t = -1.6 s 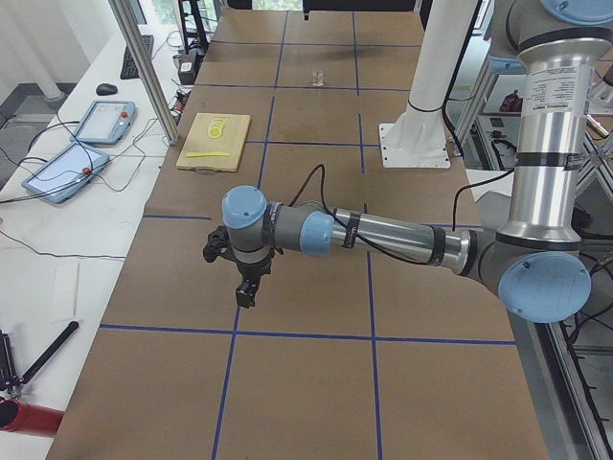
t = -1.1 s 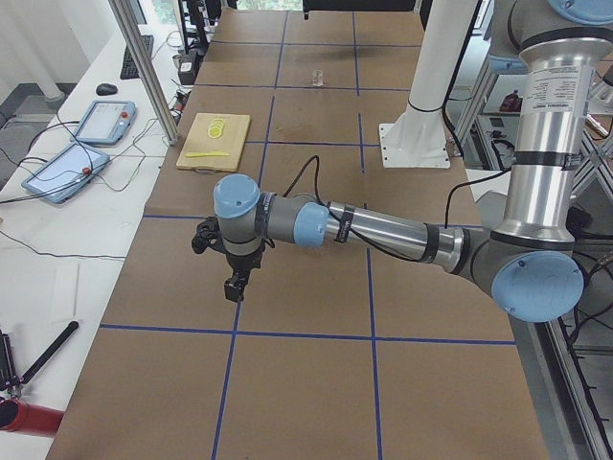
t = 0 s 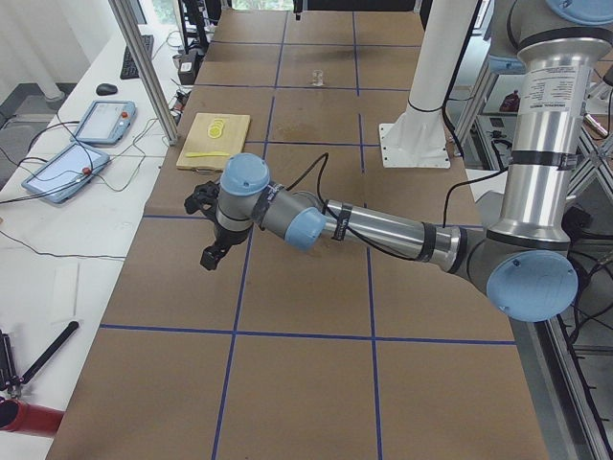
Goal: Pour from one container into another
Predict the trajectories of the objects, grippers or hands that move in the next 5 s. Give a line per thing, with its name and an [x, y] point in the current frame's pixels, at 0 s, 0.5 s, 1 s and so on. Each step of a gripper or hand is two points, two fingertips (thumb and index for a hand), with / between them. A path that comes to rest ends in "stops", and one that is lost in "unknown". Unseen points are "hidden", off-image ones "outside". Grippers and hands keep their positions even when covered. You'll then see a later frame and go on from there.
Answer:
robot's left gripper: [214, 265]/[238, 242] [247, 212]/[265, 188] [262, 206]/[277, 185] [285, 201]/[293, 179] [301, 215]/[302, 191] [312, 215]/[312, 192] [315, 219]/[317, 198] [316, 219]/[318, 199] [315, 225]/[318, 206] [315, 226]/[317, 208] [315, 228]/[317, 212]

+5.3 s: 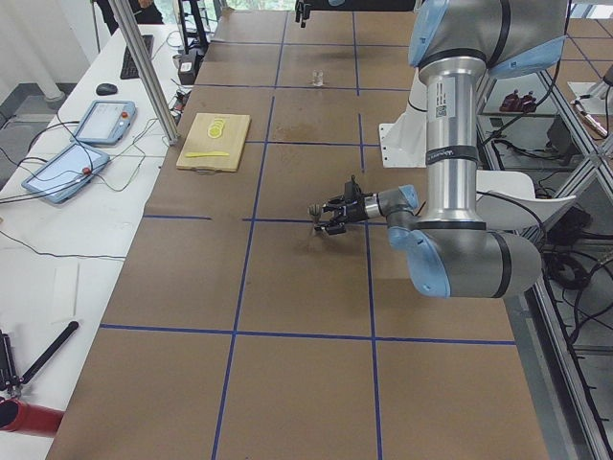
steel jigger: [315, 220] [315, 220] [315, 220] [314, 219] [312, 216] [307, 212] [302, 208] [300, 200] [299, 192] [299, 183] [299, 172]
reacher tool with green handle: hidden hidden hidden [33, 54] [51, 82] [85, 134] [97, 148] [100, 151] stops
hand on the left: outside outside outside outside outside [70, 69]/[64, 80] [73, 82]/[70, 94] outside outside outside outside
hand on the right: outside outside [95, 24]/[98, 30] [83, 28]/[87, 34] [79, 27]/[82, 32] [79, 21]/[83, 27] [72, 30]/[75, 36] [70, 36]/[71, 42] [71, 39]/[70, 45] [73, 43]/[68, 48] outside
robot's left gripper: [315, 228]/[317, 212] [316, 230]/[317, 214] [314, 231]/[316, 216] [312, 230]/[314, 216] [310, 222]/[311, 218] [306, 218]/[306, 213] [297, 210]/[297, 205] [295, 213]/[295, 208] [295, 206]/[295, 201] [294, 190]/[295, 185] [295, 165]/[296, 161]
robot's right gripper: [304, 28]/[299, 23] [304, 28]/[299, 23] [304, 28]/[299, 23] [304, 28]/[299, 23] [304, 28]/[299, 23] [304, 28]/[299, 23] [304, 28]/[299, 23] [304, 29]/[299, 23] [303, 30]/[298, 24] [300, 39]/[295, 33] [304, 51]/[300, 46]

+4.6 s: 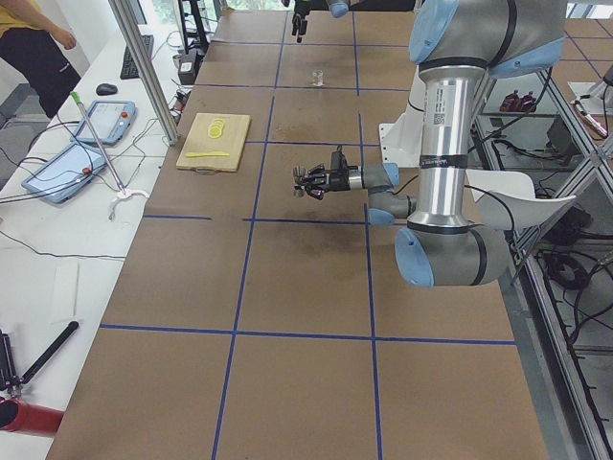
steel jigger: [299, 182] [298, 170] [298, 158] [298, 147] stops
robot's left gripper: [295, 186]/[295, 182] [294, 162]/[295, 158] [293, 154]/[294, 150] stops
robot's right gripper: [300, 42]/[295, 36] [306, 53]/[302, 47] [313, 62]/[311, 55] [317, 67]/[317, 58] [326, 71]/[325, 60] [327, 76]/[326, 65] [327, 80]/[326, 69] [326, 81]/[325, 69] [321, 82]/[321, 70] [318, 84]/[318, 73] [315, 86]/[314, 76]

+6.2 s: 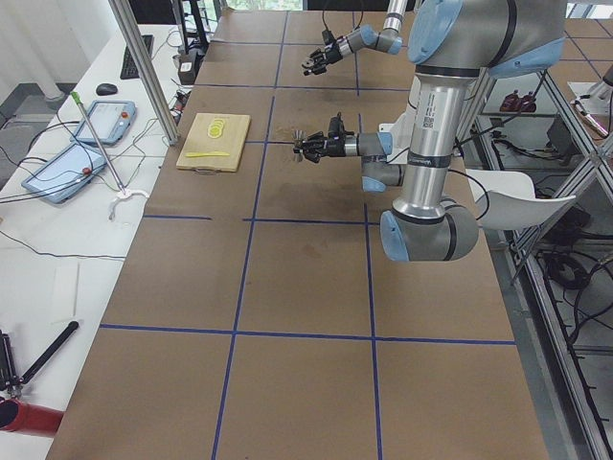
steel jigger: [298, 146] [299, 139] [302, 135] [305, 132] [307, 129] [309, 126] [310, 123] [310, 120] stops
small clear glass cup: [307, 67] [305, 73] [306, 78] [309, 83] [312, 87] [311, 85] [307, 81] [303, 77] stops
robot's left gripper: [294, 151]/[295, 147] [296, 144]/[297, 140] [297, 139]/[298, 136] [301, 135]/[303, 132] [303, 134]/[305, 130] [307, 130]/[309, 127] [308, 129]/[310, 126] [307, 125]/[309, 122] [307, 122]/[309, 119] stops
robot's right gripper: [304, 73]/[303, 67] [300, 79]/[298, 73] [302, 84]/[300, 78] [307, 90]/[305, 83] [310, 94]/[307, 87] [307, 93]/[304, 85] [300, 86]/[297, 76] stops

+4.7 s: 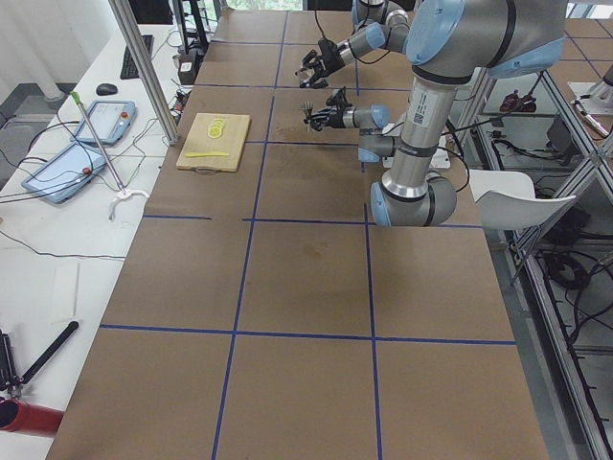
hand on the left: outside outside outside outside outside outside outside outside [57, 16]/[57, 23] [31, 29]/[30, 35] [25, 41]/[23, 47]
robot's right gripper: [299, 85]/[295, 74] [299, 86]/[295, 74] [299, 85]/[294, 74] [298, 84]/[293, 72] [297, 82]/[292, 70] [295, 80]/[290, 68] [295, 79]/[290, 67] [294, 78]/[289, 65] stops

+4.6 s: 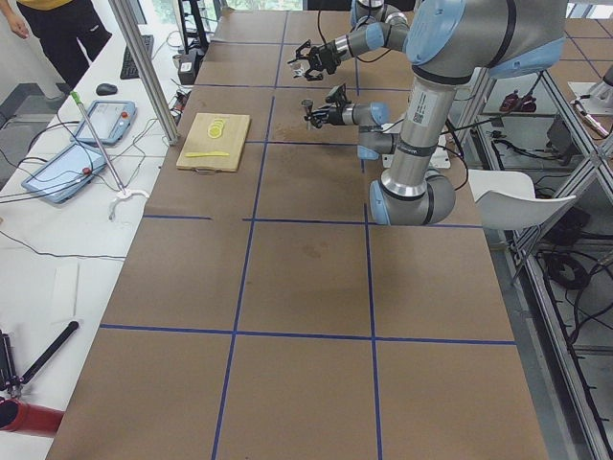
steel jigger: [307, 115] [305, 113] [304, 120] [302, 135] [301, 162] [302, 198] [304, 235] [304, 240] [306, 243] stops
hand on the left: [26, 31]/[25, 37] [25, 43]/[23, 49] [33, 57]/[30, 64] [49, 74]/[44, 82] [53, 86]/[48, 94] [49, 94]/[43, 101] [44, 101]/[39, 109] [52, 93]/[47, 100] [53, 92]/[47, 99] stops
hand on the right: outside [86, 44]/[92, 51] [84, 47]/[91, 53] [81, 51]/[88, 56] [78, 55]/[85, 60] [75, 58]/[81, 64] [72, 61]/[78, 68] [74, 58]/[81, 63] stops
robot's left gripper: [305, 119]/[308, 116] [304, 117]/[307, 114] [301, 121]/[303, 118] [299, 135]/[301, 132] [296, 173]/[298, 169] [298, 214]/[300, 210] [301, 239]/[303, 234] [301, 245]/[303, 240] [303, 247]/[305, 242] stops

